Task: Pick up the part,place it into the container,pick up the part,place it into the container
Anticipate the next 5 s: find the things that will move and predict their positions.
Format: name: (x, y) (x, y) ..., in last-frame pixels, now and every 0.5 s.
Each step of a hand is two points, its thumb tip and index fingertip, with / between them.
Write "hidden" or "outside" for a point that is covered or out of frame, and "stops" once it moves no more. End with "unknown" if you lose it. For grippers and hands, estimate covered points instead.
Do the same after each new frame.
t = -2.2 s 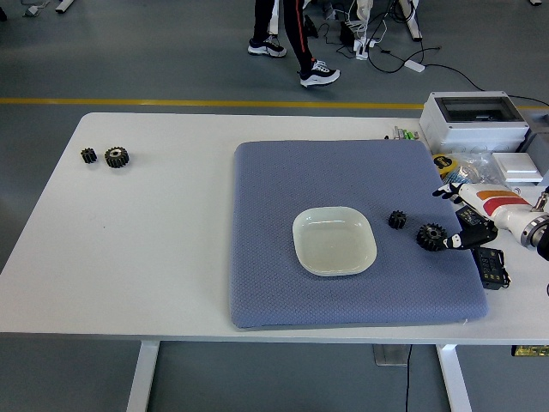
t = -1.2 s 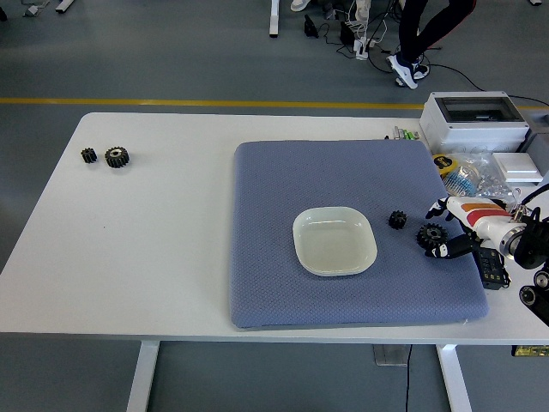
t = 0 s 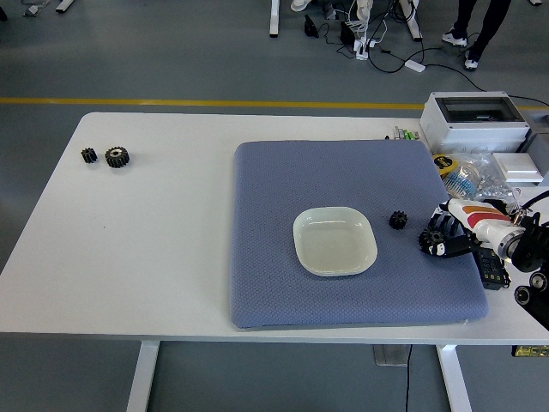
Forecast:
large black gear: (432, 240) (428, 236) (424, 234) (425, 233) (425, 233) (425, 233) (425, 232) (416, 226) (375, 218) (328, 240) (328, 250)
white and black robot hand: (425, 249)/(430, 227) (417, 237)/(420, 215) (411, 231)/(411, 203) (413, 246)/(412, 195) (421, 254)/(422, 211) (416, 250)/(421, 219) (416, 244)/(427, 220) (408, 238)/(417, 214) (369, 233)/(374, 205) (326, 255)/(324, 225) (326, 264)/(325, 235)

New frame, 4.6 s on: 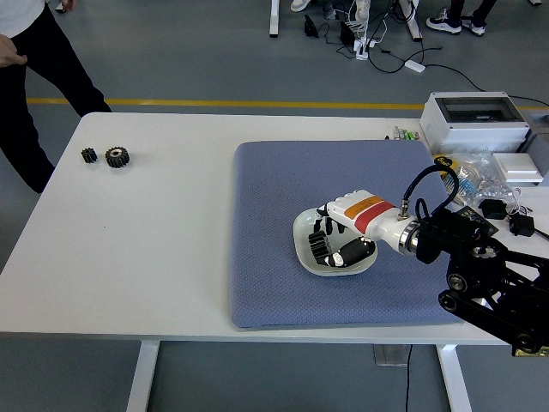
large black gear: (320, 245) (330, 251) stops
white and black robot hand: (318, 260)/(316, 230) (328, 264)/(327, 236) (324, 262)/(317, 229) (322, 262)/(302, 205) (349, 211)/(345, 185) (397, 227)/(396, 191) (395, 232)/(394, 201) (392, 236)/(393, 209) (392, 232)/(395, 212) (392, 231)/(397, 214) (395, 226)/(400, 209)

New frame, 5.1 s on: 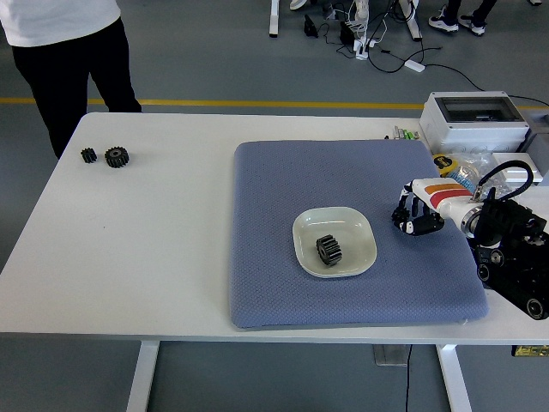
small black gear: (401, 215) (393, 205) (358, 217) (323, 238) (315, 255) (312, 260) stops
white and black robot hand: (395, 224)/(401, 207) (388, 213)/(393, 196) (354, 226)/(358, 208) (320, 248)/(320, 228) (326, 254)/(320, 221) (339, 241)/(332, 203) (381, 191)/(384, 160) (446, 150)/(454, 119) (508, 148)/(475, 118) (547, 154)/(528, 120) (547, 176)/(526, 142)

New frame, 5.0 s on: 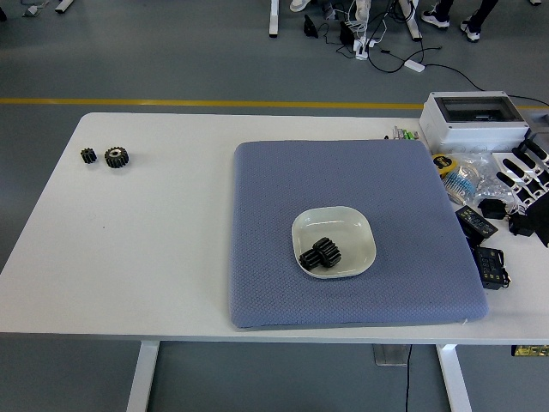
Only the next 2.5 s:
white and black robot hand: (547, 176)/(526, 142) (547, 178)/(529, 144) (547, 176)/(536, 141) (547, 169)/(546, 132) stops

